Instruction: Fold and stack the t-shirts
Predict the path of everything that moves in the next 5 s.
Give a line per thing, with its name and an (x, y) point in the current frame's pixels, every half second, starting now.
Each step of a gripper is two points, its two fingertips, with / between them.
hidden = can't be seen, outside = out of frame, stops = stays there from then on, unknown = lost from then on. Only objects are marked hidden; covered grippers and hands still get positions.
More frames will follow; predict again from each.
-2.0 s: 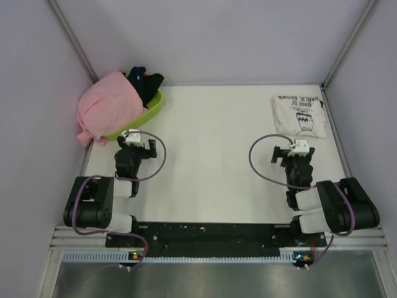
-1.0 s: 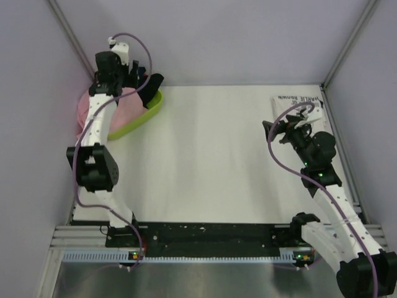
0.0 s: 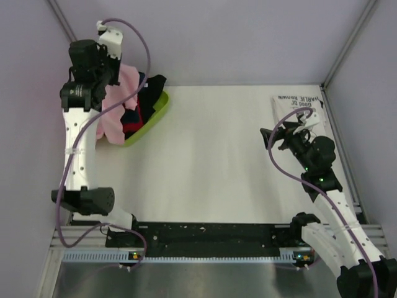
pink t-shirt: (115, 102) (138, 131) (153, 149) (153, 149) (158, 150) (170, 155) (172, 156) (172, 156) (172, 156) (172, 156) (188, 156)
navy t-shirt: (132, 102) (165, 127) (186, 143) (188, 146) (200, 145) (232, 118) (207, 124) (159, 80) (82, 46) (116, 93) (124, 92)
robot's left gripper: (115, 68)/(115, 68) (165, 99)/(165, 99) (168, 112)/(168, 112) (168, 114)/(168, 114) (154, 114)/(167, 125) (181, 86)/(189, 110) (210, 88)/(216, 100) (126, 20)/(126, 20) (95, 25)/(96, 25) (119, 76)/(137, 88) (109, 94)/(133, 107)
robot's right gripper: (262, 128)/(283, 122) (254, 131)/(272, 124) (218, 132)/(230, 124) (193, 139)/(194, 139) (221, 119)/(221, 119) (218, 56)/(218, 56) (200, 63)/(200, 62) (207, 79)/(225, 63) (207, 122)/(223, 111) (191, 175)/(203, 160) (234, 161)/(234, 161)

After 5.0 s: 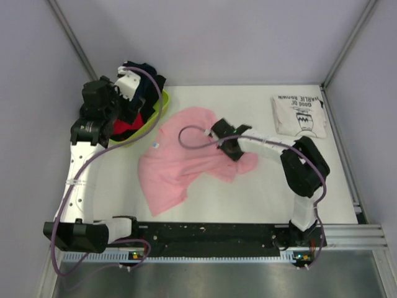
pink t-shirt: (189, 156) (245, 114) (244, 118) (242, 126) (222, 166) (220, 169) (224, 166) (223, 128) (226, 131) stops
robot's left gripper: (110, 96)/(133, 109) (121, 115)/(141, 128) (124, 117)/(144, 129) (123, 118)/(143, 130) (131, 119)/(149, 132) (210, 173)/(206, 195) (215, 208)/(215, 208) (178, 105)/(178, 105) (160, 135)/(175, 143) (164, 124)/(172, 135) (170, 133)/(176, 151)
robot's right gripper: (238, 156)/(238, 156) (187, 107)/(201, 90) (207, 129)/(221, 117) (206, 148)/(206, 148) (227, 189)/(232, 170) (261, 157)/(281, 159) (264, 161)/(264, 161) (276, 95)/(276, 95) (243, 73)/(264, 69) (255, 134)/(274, 130) (259, 143)/(261, 142)

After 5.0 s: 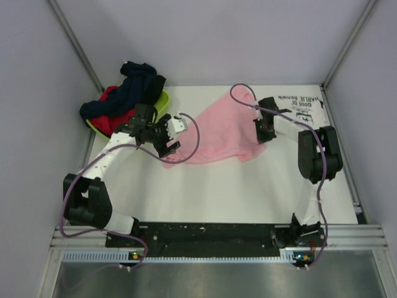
pink t-shirt: (224, 131) (228, 131) (228, 130) (222, 120) (225, 127) (221, 119) (224, 130) (228, 140) stops
robot's left gripper: (170, 134)/(176, 152) (167, 140)/(171, 156) (177, 150)/(177, 150) (137, 84)/(137, 84) (130, 87)/(130, 87) (142, 50)/(142, 50) (154, 129)/(162, 148) (161, 153)/(164, 173) (173, 150)/(173, 164) (159, 176)/(157, 186) (165, 151)/(165, 168)
robot's right gripper: (260, 142)/(261, 142) (265, 118)/(265, 118) (268, 109)/(268, 109) (297, 74)/(297, 74) (300, 71)/(301, 71) (290, 38)/(290, 38) (273, 142)/(273, 142) (270, 165)/(271, 165) (272, 167)/(273, 167) (267, 159)/(283, 162) (274, 185)/(289, 189)

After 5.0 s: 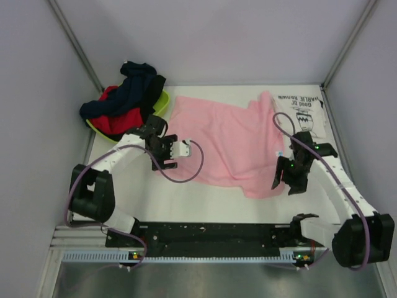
pink t-shirt: (227, 143) (226, 143) (223, 143) (220, 153) (218, 162) (222, 159) (223, 156) (223, 156) (223, 156) (220, 161) (212, 174)
robot's left gripper: (166, 151)/(165, 169) (168, 161)/(166, 170) (161, 168)/(161, 168) (150, 190)/(150, 190) (150, 181)/(150, 181) (157, 161)/(157, 161) (154, 152)/(154, 152) (155, 150)/(159, 158) (154, 175)/(157, 186) (154, 182)/(154, 182) (139, 199)/(139, 205)
robot's right gripper: (274, 188)/(289, 193) (270, 186)/(282, 191) (274, 186)/(275, 186) (269, 198)/(270, 198) (275, 197)/(275, 197) (275, 161)/(275, 161) (273, 156)/(278, 156) (275, 148)/(290, 151) (275, 188)/(290, 193) (279, 189)/(280, 189) (273, 202)/(273, 202)

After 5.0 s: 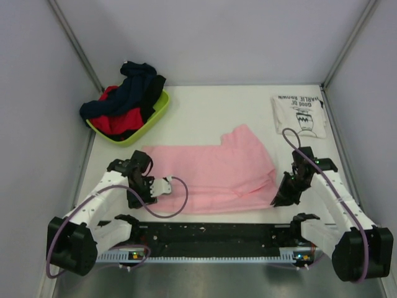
pink t-shirt: (212, 175) (212, 179) (212, 179) (210, 179) (207, 178) (206, 184) (206, 192) stops
robot's left gripper: (138, 196)/(138, 209) (137, 147)/(142, 159) (146, 133)/(155, 146) (149, 141)/(155, 154) (151, 149)/(151, 149) (144, 163)/(144, 163) (142, 176)/(142, 176) (137, 179)/(139, 190) (141, 176)/(143, 178) (137, 180)/(141, 190) (165, 154)/(170, 165)
robot's right gripper: (272, 204)/(275, 206) (270, 138)/(287, 143) (243, 123)/(255, 122) (240, 128)/(244, 128) (244, 131)/(245, 131) (257, 160)/(257, 160) (263, 184)/(263, 184) (260, 195)/(264, 196) (253, 172)/(256, 172) (262, 182)/(267, 183) (254, 173)/(258, 174)

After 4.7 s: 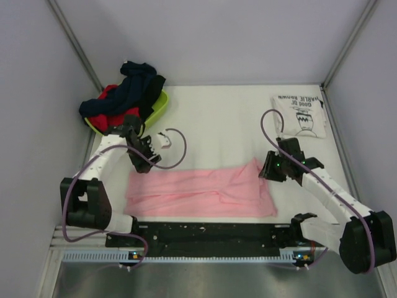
pink t-shirt: (203, 192) (203, 192) (204, 195) (205, 196) (205, 196) (204, 174) (203, 165) (202, 165) (207, 155) (208, 152) (208, 151)
robot's left gripper: (143, 161)/(148, 173) (169, 163)/(172, 171) (170, 164)/(170, 164) (161, 161)/(161, 161) (142, 174)/(142, 174) (131, 173)/(136, 177) (130, 170)/(138, 176) (137, 174)/(138, 174) (155, 186)/(159, 194) (164, 177)/(167, 188) (169, 184)/(167, 196)
robot's right gripper: (260, 176)/(266, 177) (255, 175)/(256, 175) (263, 191)/(264, 191) (262, 168)/(264, 168) (263, 173)/(263, 173) (246, 138)/(246, 138) (244, 119)/(254, 120) (262, 154)/(273, 156) (250, 116)/(252, 117) (248, 106)/(261, 107) (217, 194)/(215, 175)

